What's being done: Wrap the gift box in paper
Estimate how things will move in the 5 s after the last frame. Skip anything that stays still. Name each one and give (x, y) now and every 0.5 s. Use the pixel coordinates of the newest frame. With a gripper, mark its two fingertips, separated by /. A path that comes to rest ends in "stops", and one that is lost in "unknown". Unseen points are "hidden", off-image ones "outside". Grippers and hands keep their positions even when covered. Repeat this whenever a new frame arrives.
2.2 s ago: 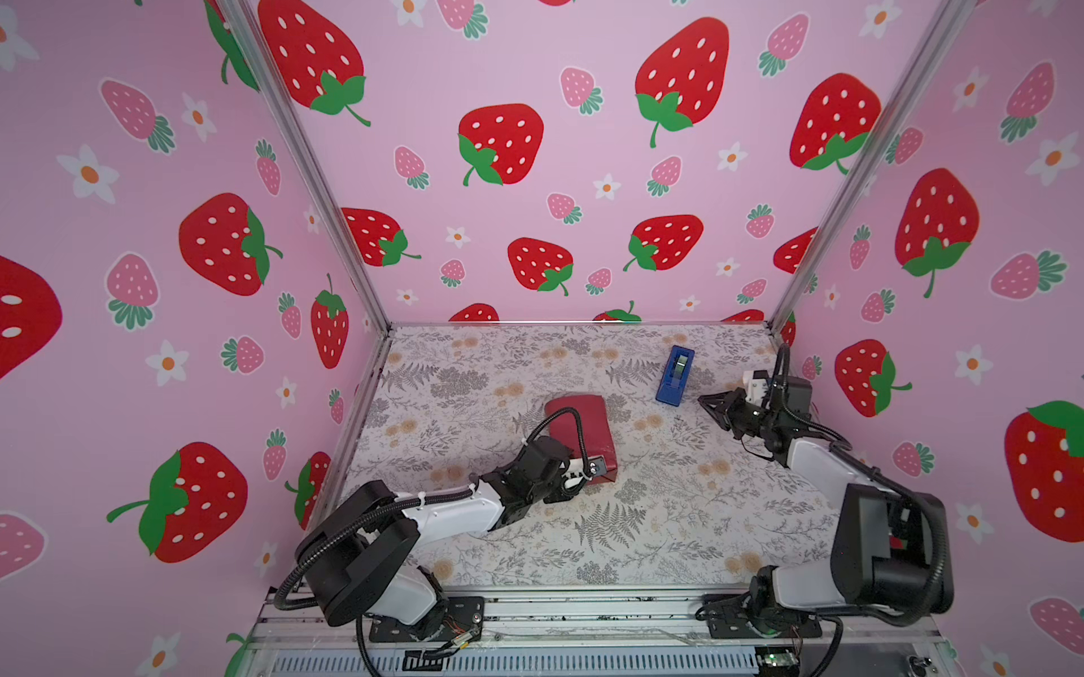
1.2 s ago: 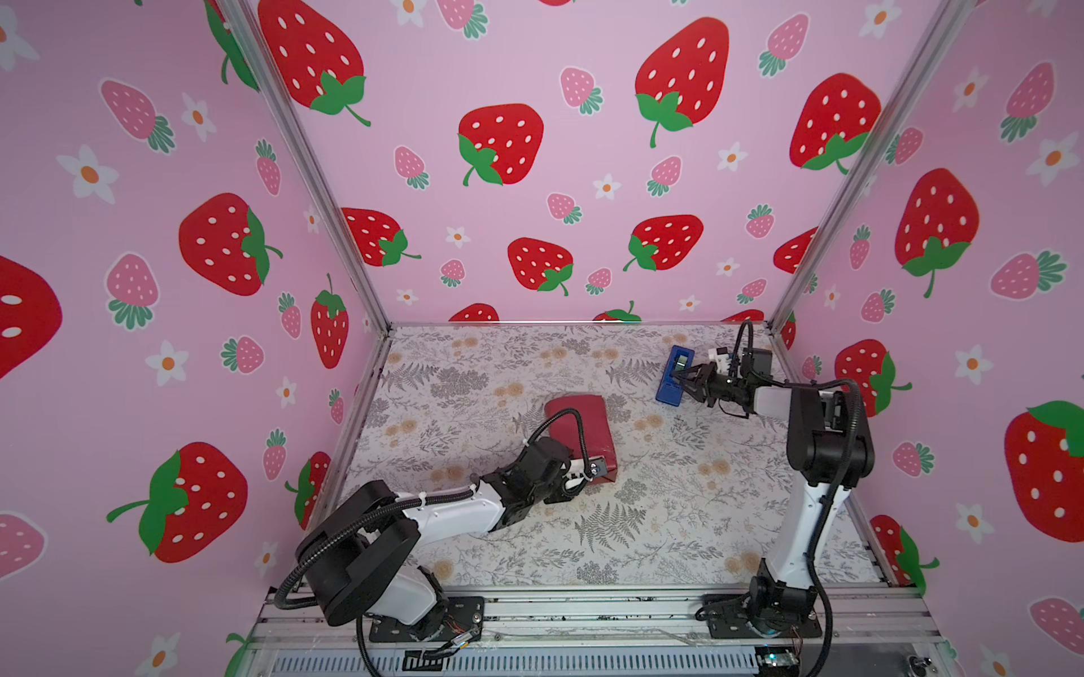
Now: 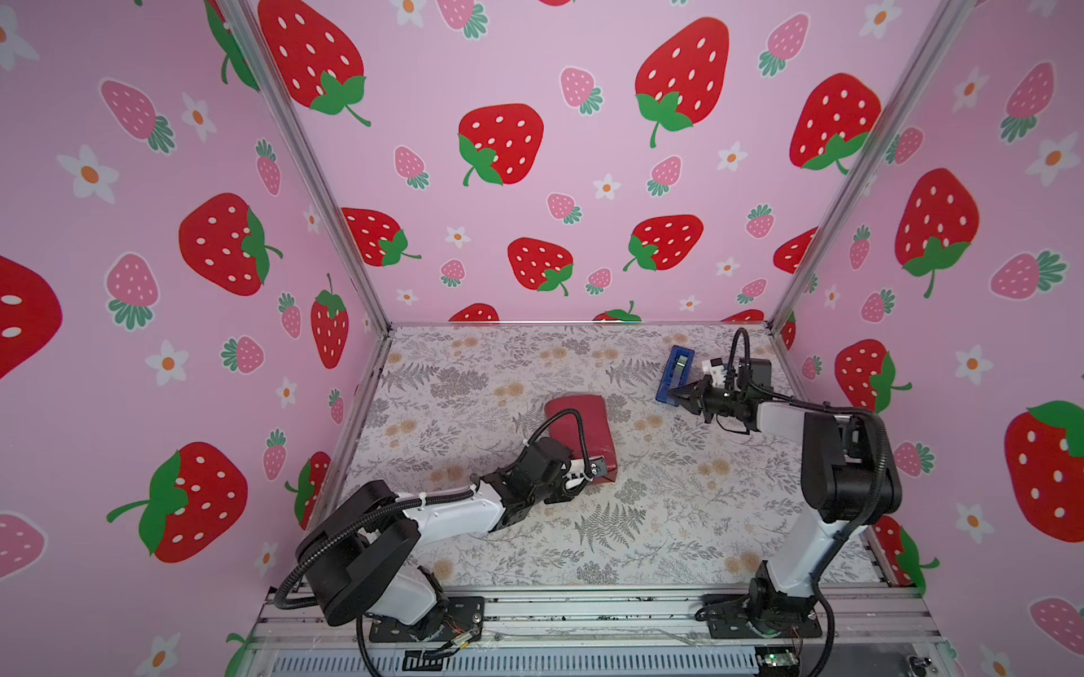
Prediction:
robot's right gripper: (667, 392)/(667, 392) (663, 411)/(663, 411) (671, 421)/(671, 421) (630, 432)/(630, 432) (591, 466)/(591, 466) (588, 481)/(588, 481) stops

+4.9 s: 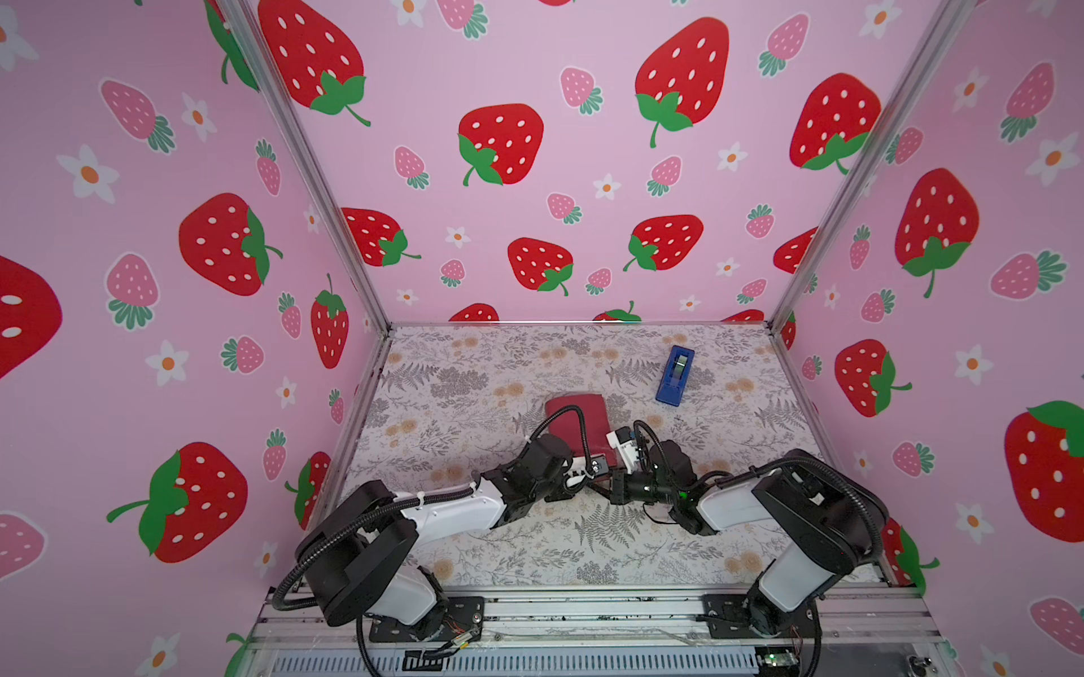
robot's right gripper: (584, 481)/(584, 481) (596, 474)/(596, 474) (603, 475)/(603, 475) (585, 468)/(585, 468) (582, 479)/(582, 479) (582, 480)/(583, 479) (580, 480)/(586, 478) (582, 481)/(591, 481) (586, 482)/(592, 482) (609, 471)/(614, 470) (613, 467)/(613, 467)

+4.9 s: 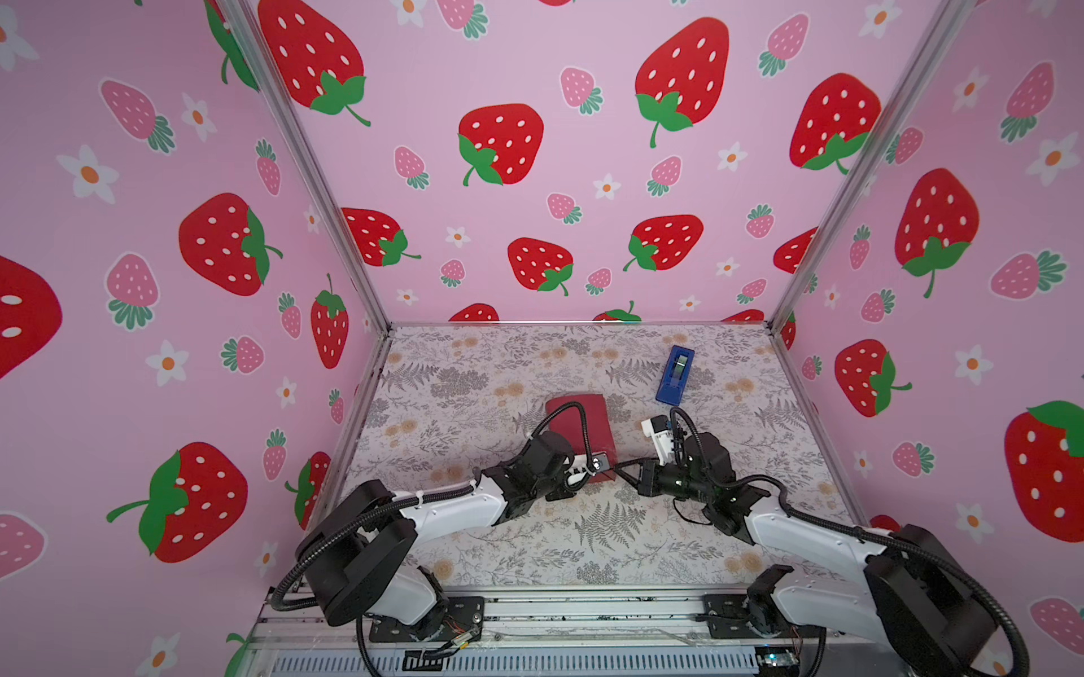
robot's right gripper: (615, 467)/(615, 467) (591, 457)/(591, 457) (585, 469)/(585, 469) (585, 477)/(585, 477) (585, 481)/(588, 481) (598, 479)/(607, 478) (618, 466)/(631, 470) (612, 463)/(621, 472) (593, 474)/(603, 489) (581, 464)/(590, 482) (583, 457)/(591, 480)

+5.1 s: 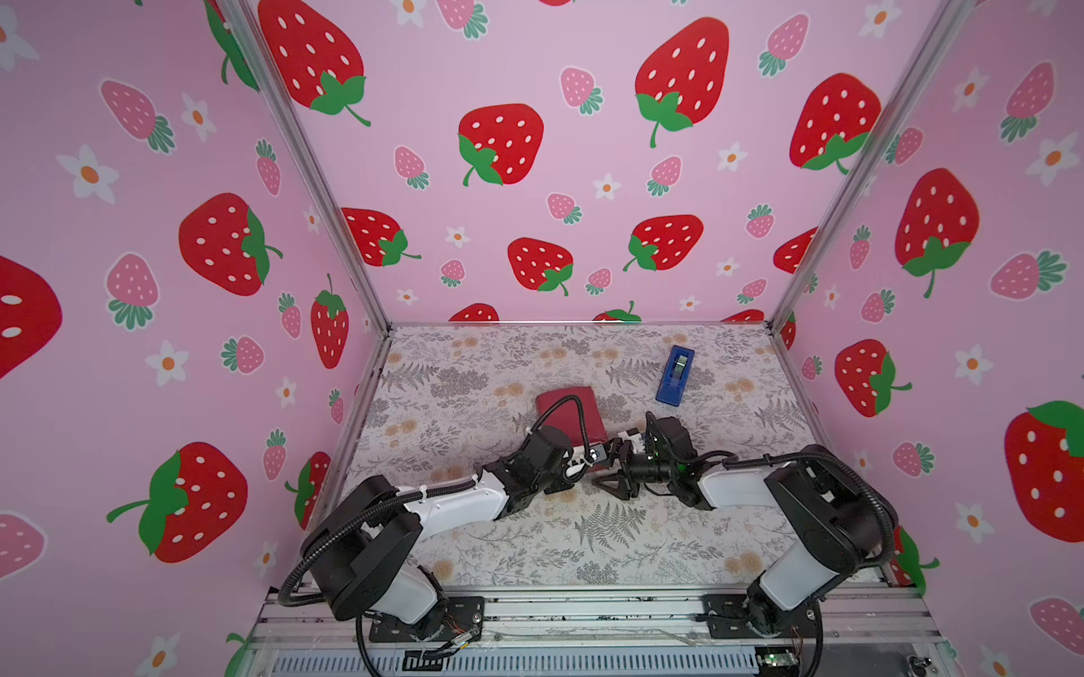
robot's right gripper: (584, 457)/(592, 480) (606, 448)/(620, 461) (624, 455)/(644, 445) (617, 446)/(638, 451) (611, 467)/(625, 489) (599, 458)/(610, 491) (589, 458)/(598, 494) (583, 463)/(592, 499) (578, 464)/(587, 499) (577, 457)/(586, 492) (575, 445)/(583, 479)

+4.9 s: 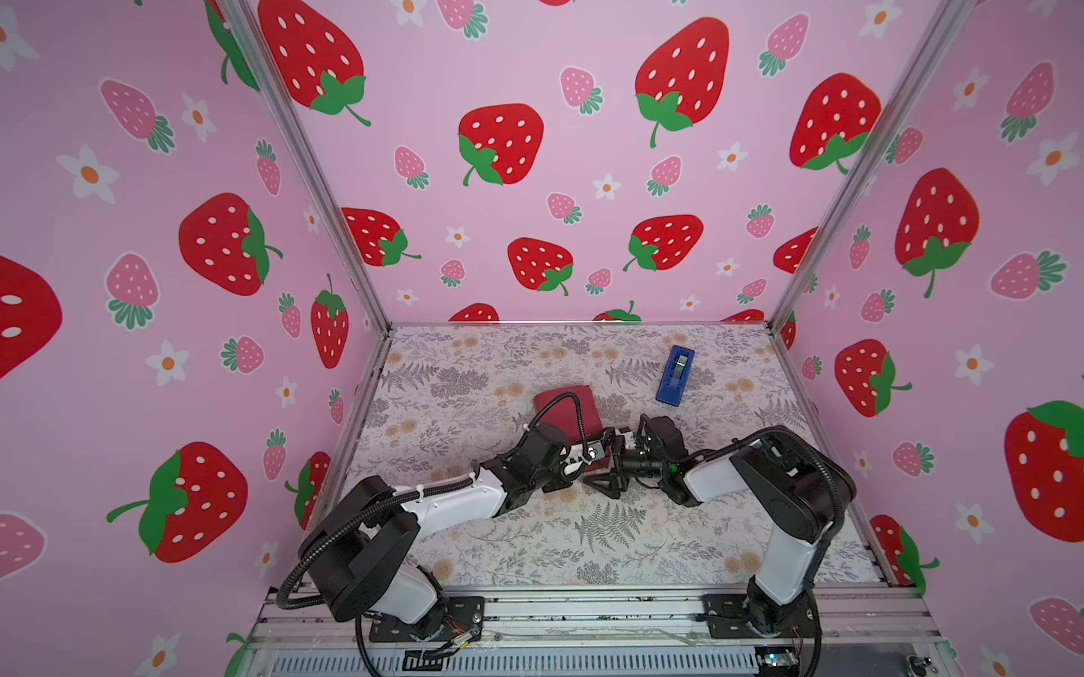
robot's right gripper: (575, 445)/(583, 480) (574, 448)/(588, 479) (574, 447)/(592, 476) (578, 444)/(594, 473) (580, 441)/(594, 473) (587, 439)/(604, 472) (589, 437)/(611, 466) (593, 434)/(616, 457) (617, 446)/(627, 456) (592, 464)/(592, 464) (579, 459)/(579, 459)

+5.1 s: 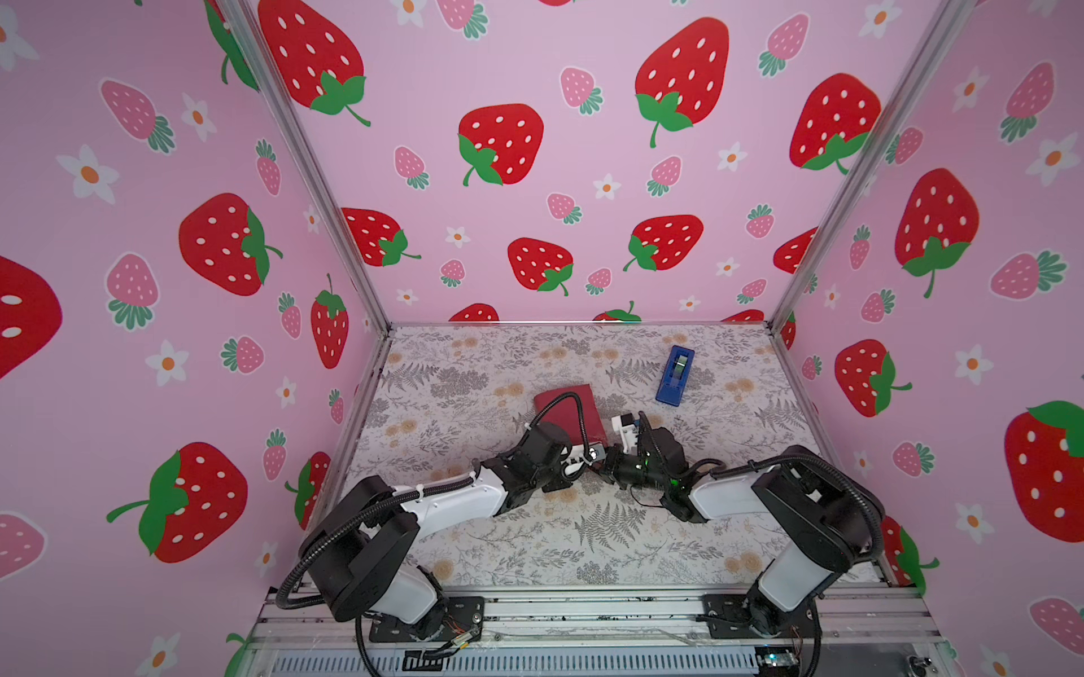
gift box wrapped in red paper: (571, 428) (567, 428) (566, 430) (567, 434) (568, 437) (570, 437) (572, 437) (574, 437) (568, 442) (556, 450) (572, 462)
robot's left gripper: (569, 450)/(572, 460) (568, 449)/(571, 458) (568, 449)/(570, 458) (566, 457)/(569, 469) (553, 430)/(562, 440) (526, 426)/(539, 431) (530, 439)/(542, 444) (523, 443)/(534, 446) (507, 433)/(534, 430) (526, 434)/(550, 429) (558, 438)/(578, 436)
robot's right gripper: (578, 459)/(578, 459) (576, 454)/(576, 454) (585, 450)/(585, 450) (590, 467)/(590, 467) (588, 443)/(588, 443) (573, 455)/(573, 455) (582, 438)/(582, 438) (590, 445)/(590, 445) (599, 430)/(613, 434) (566, 476)/(579, 478) (614, 425)/(629, 424)

